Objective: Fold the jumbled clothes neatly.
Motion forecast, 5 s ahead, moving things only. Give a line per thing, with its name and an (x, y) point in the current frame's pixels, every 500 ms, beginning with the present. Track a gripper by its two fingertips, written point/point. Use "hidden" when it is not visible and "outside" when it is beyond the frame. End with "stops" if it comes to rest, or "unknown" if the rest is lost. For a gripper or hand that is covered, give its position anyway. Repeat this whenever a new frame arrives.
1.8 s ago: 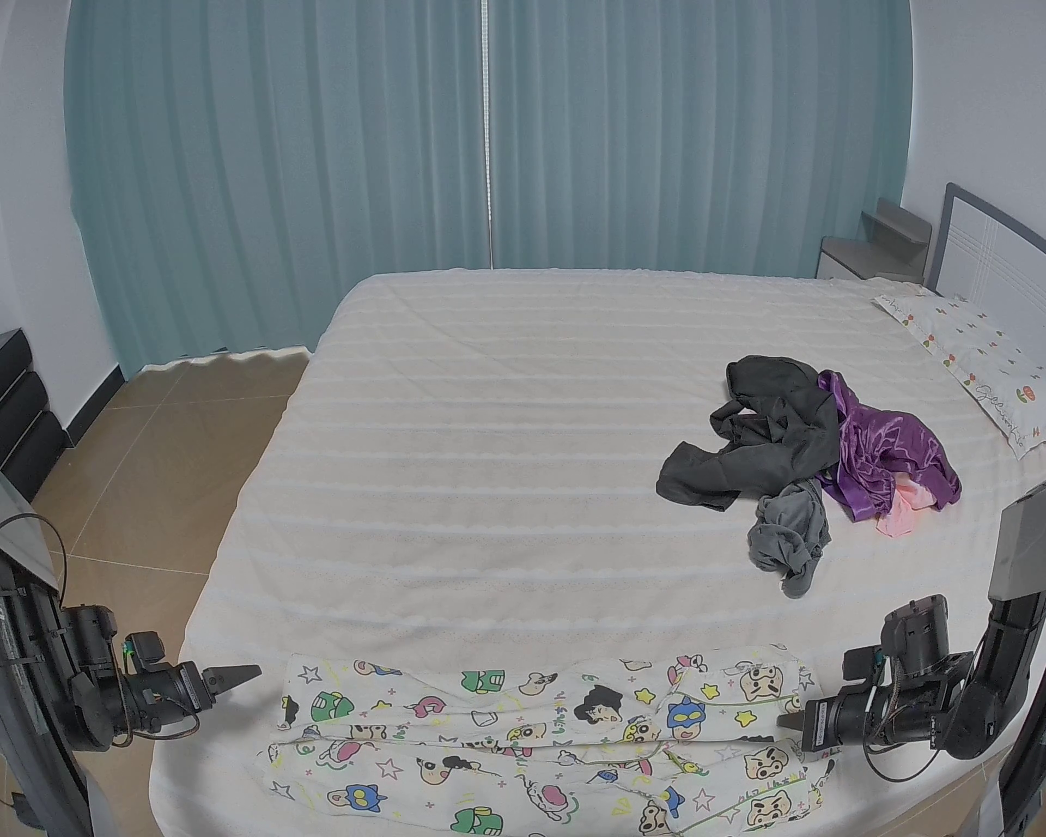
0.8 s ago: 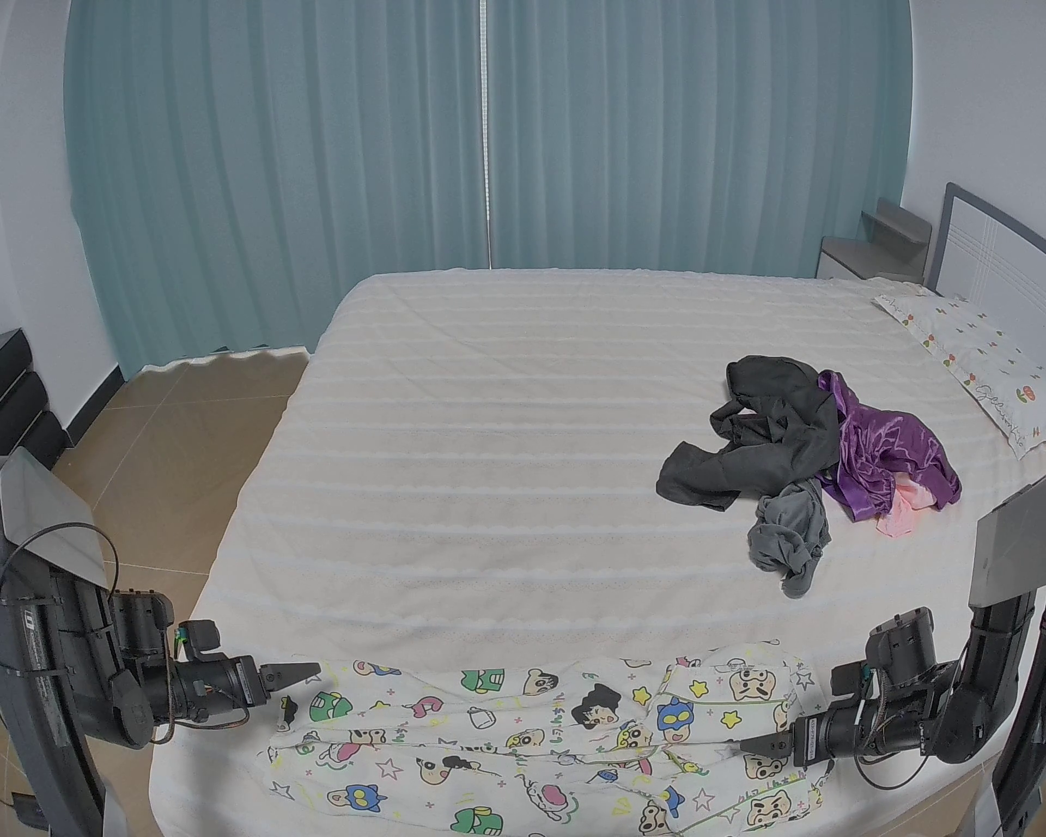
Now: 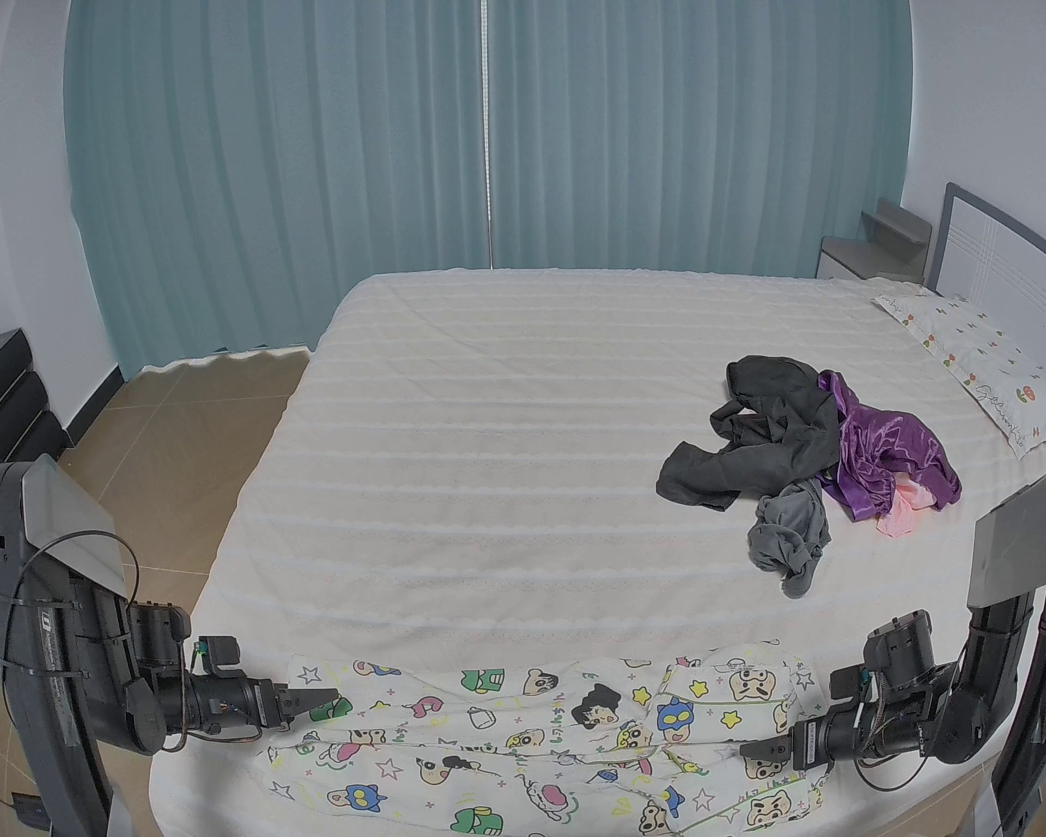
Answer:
robot's left gripper: (291, 687)/(336, 692) (314, 679)/(316, 679) (311, 643)/(313, 643) (315, 611)/(317, 611) (320, 581)/(323, 581) (302, 596)/(309, 596) (262, 625)/(306, 623) (260, 659)/(296, 665) (282, 662)/(321, 676) (294, 674)/(334, 692) (309, 675)/(311, 676)
robot's right gripper: (743, 747)/(802, 733) (742, 750)/(802, 735) (739, 755)/(798, 740) (735, 763)/(795, 747) stops

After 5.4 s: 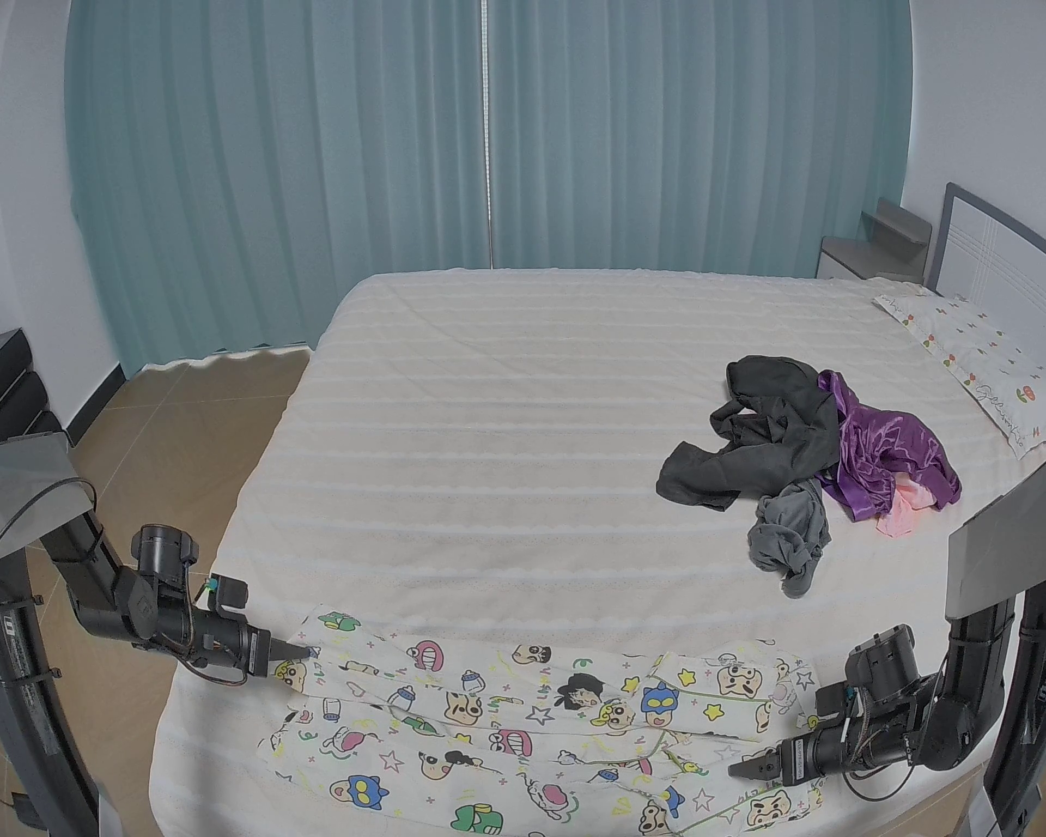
robot's left gripper: (304, 648)/(306, 649) (311, 604)/(312, 605) (309, 570)/(311, 570) (306, 610)/(308, 611) (307, 622)/(309, 623) (307, 623)/(309, 624) (307, 626)/(309, 627) (303, 621)/(305, 622) (303, 601)/(305, 601) (302, 570)/(304, 571) (299, 597)/(301, 598)
robot's right gripper: (734, 768)/(794, 751) (734, 768)/(794, 751) (734, 768)/(793, 752) (725, 705)/(778, 714) (710, 720)/(769, 725) (697, 697)/(753, 711) (721, 691)/(726, 693) (738, 689)/(741, 690) (758, 666)/(760, 668) stops

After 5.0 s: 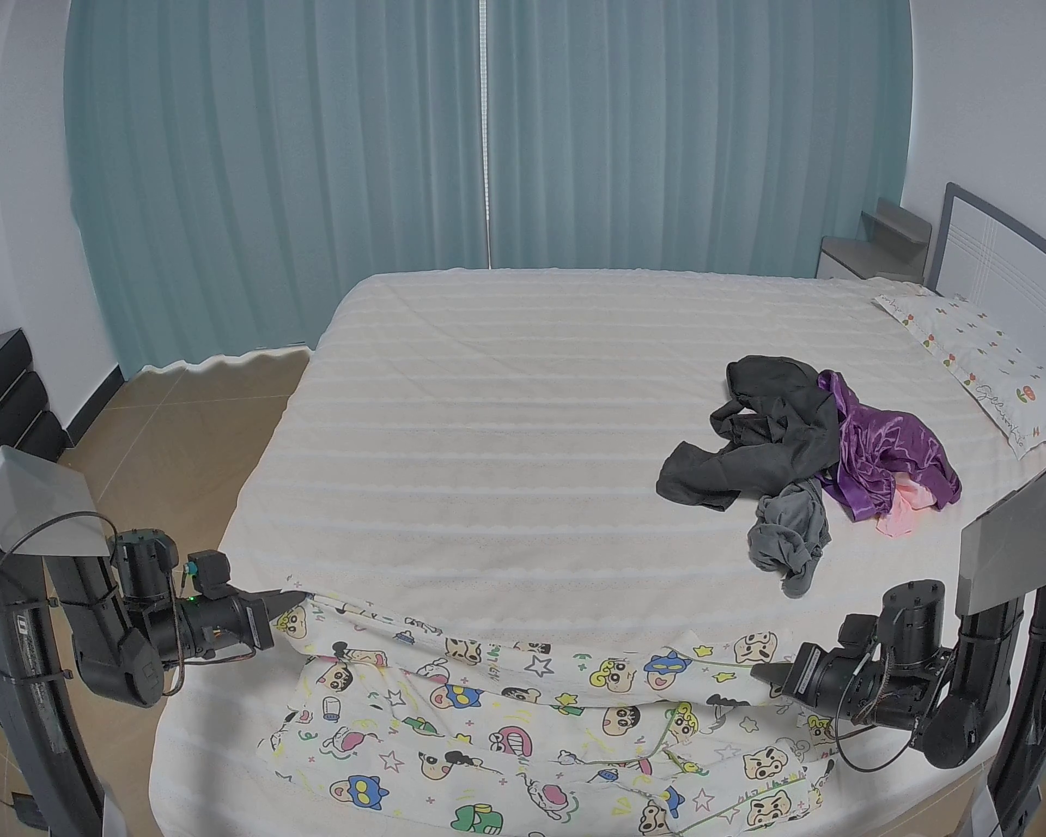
robot's left gripper: (299, 597)/(301, 598) (295, 639)/(297, 640) (300, 678)/(302, 679) (306, 707)/(308, 708) (300, 706)/(318, 718) (260, 699)/(293, 720) (236, 689)/(248, 675) (233, 683)/(246, 673) (229, 681)/(242, 671) (228, 681)/(242, 672) (230, 684)/(248, 684)
robot's right gripper: (755, 668)/(758, 669) (758, 689)/(760, 689) (762, 714)/(765, 714) (769, 723)/(772, 723) (770, 734)/(777, 733) (753, 718)/(812, 712) (757, 690)/(813, 689) (742, 700)/(794, 699) (769, 699)/(772, 699) (770, 647)/(773, 647) (760, 665)/(775, 666)

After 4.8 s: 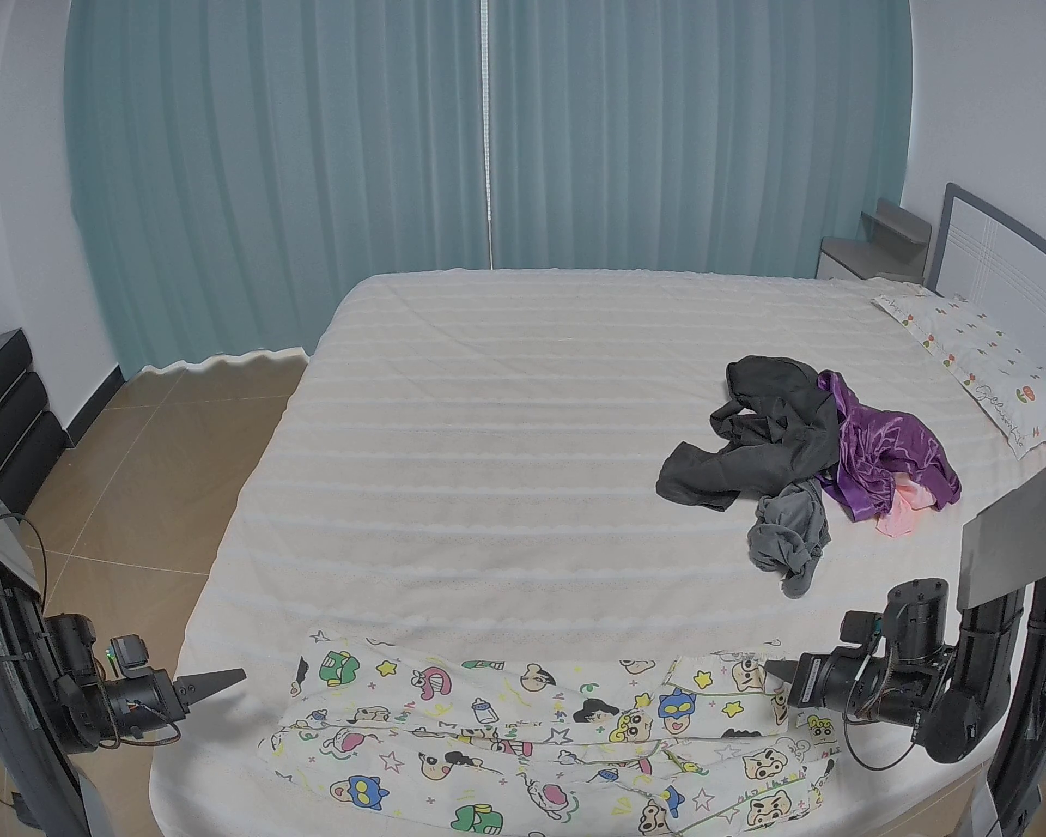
white cartoon-print pants: (551, 741) (551, 741) (551, 741) (551, 741) (551, 741) (551, 741) (551, 741) (552, 742) (546, 740) (517, 730) (451, 710)
robot's left gripper: (229, 681)/(243, 675) (235, 691)/(259, 692) (282, 661)/(321, 658) (272, 629)/(322, 626) (257, 650)/(308, 663) (274, 670)/(326, 687) (280, 666)/(337, 693) (305, 703)/(366, 727) (322, 697)/(327, 699) (289, 673)/(293, 674) (223, 623)/(227, 624)
robot's right gripper: (767, 664)/(770, 664) (752, 656)/(806, 665) (774, 617)/(816, 651) (777, 617)/(820, 651) (775, 623)/(820, 656) (765, 635)/(813, 666) stops

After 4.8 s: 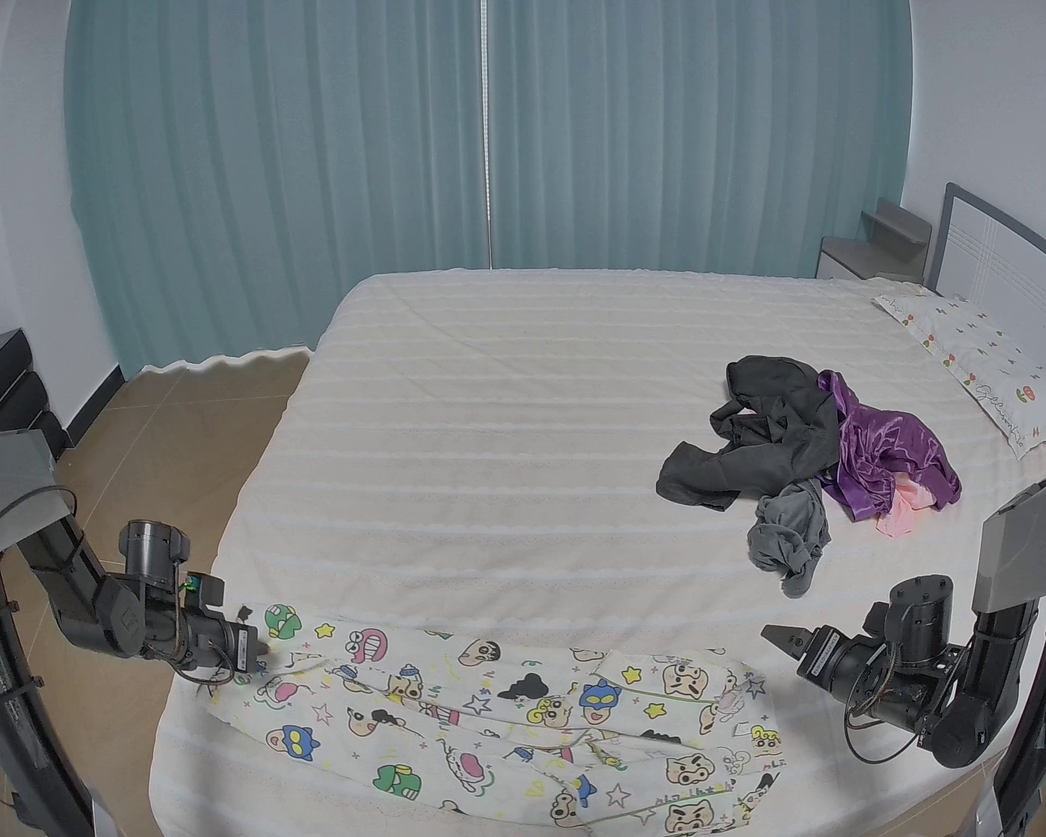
white cartoon-print pants: (489, 723) (395, 691) (352, 676) (366, 683) (402, 696) (431, 706) (445, 707) (445, 696) (446, 684) (455, 680) (502, 680)
robot's left gripper: (253, 643)/(257, 643) (170, 584)/(173, 584) (148, 556)/(152, 556) (237, 576)/(242, 576) (356, 615)/(362, 615) (472, 662)/(479, 663) (467, 675)/(542, 680) (436, 674)/(529, 665) (374, 667)/(449, 634) (351, 639)/(413, 596) (328, 616)/(378, 566)
robot's right gripper: (767, 630)/(815, 661) (768, 626)/(816, 658) (768, 626)/(816, 658) (768, 626)/(815, 658) (766, 627)/(814, 659) (765, 629)/(813, 660) (764, 629)/(813, 661) (764, 630)/(813, 661) (758, 636)/(807, 667) (751, 633)/(801, 662) (687, 619)/(742, 642)

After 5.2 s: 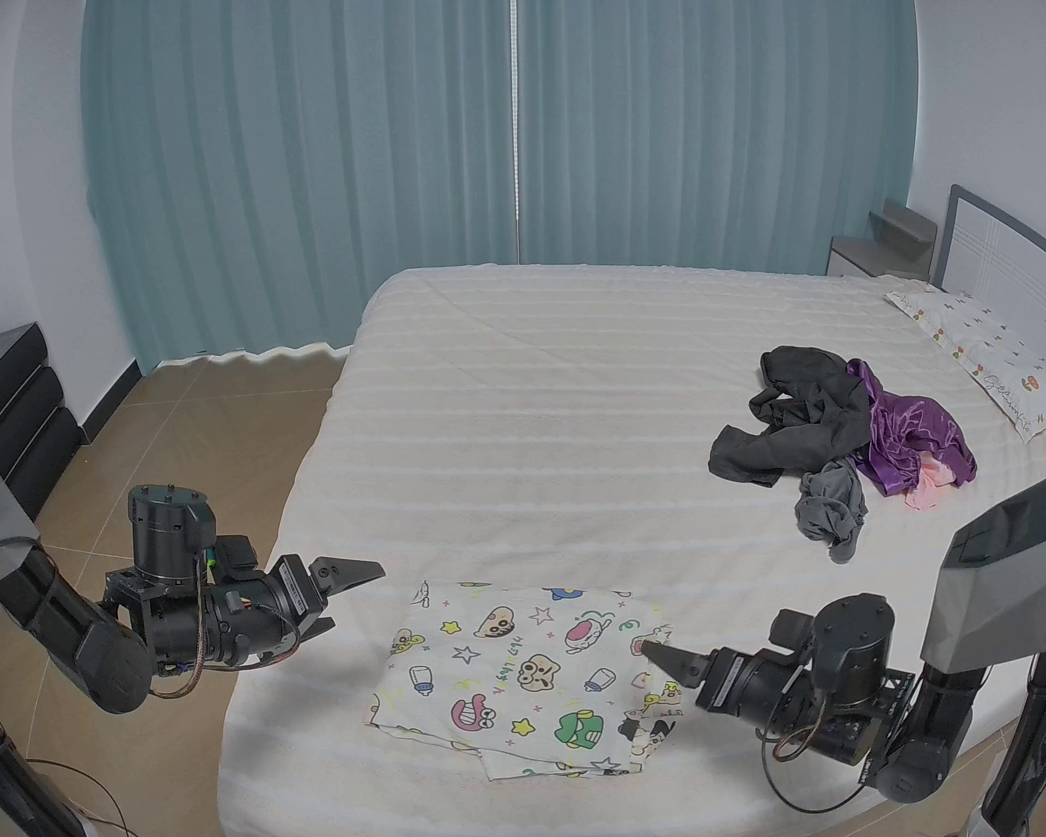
white cartoon-print pants: (529, 680) (540, 687) (544, 690) stops
robot's left gripper: (334, 624)/(381, 575) (329, 632)/(368, 585) (330, 643)/(369, 596) (332, 646)/(371, 601) (332, 647)/(372, 602) (332, 649)/(372, 604) (332, 651)/(372, 606) (333, 653)/(373, 608) (335, 651)/(375, 607) (336, 656)/(376, 612) (337, 659)/(378, 616)
robot's right gripper: (640, 648)/(700, 663) (610, 723)/(676, 724) (605, 736)/(672, 736) (597, 736)/(664, 736) (626, 746)/(632, 745) (664, 755)/(668, 755) (679, 727)/(705, 725) (651, 597)/(710, 613) (632, 599)/(686, 614) (662, 615)/(665, 616) (665, 610)/(683, 616)

